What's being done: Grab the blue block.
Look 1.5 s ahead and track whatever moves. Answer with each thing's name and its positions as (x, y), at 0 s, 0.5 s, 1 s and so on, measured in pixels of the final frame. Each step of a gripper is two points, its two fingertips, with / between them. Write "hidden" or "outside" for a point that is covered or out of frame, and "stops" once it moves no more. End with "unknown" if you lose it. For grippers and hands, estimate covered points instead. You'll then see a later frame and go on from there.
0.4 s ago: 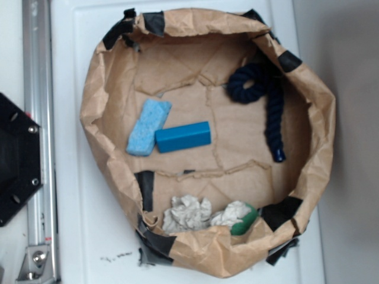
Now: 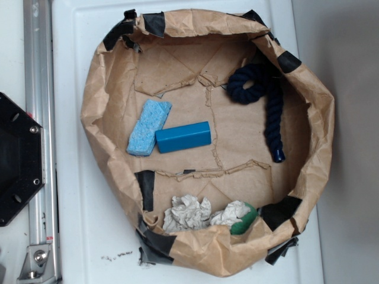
black robot gripper: outside (185, 95)/(181, 166) (210, 95)/(206, 165) (200, 100)/(196, 167)

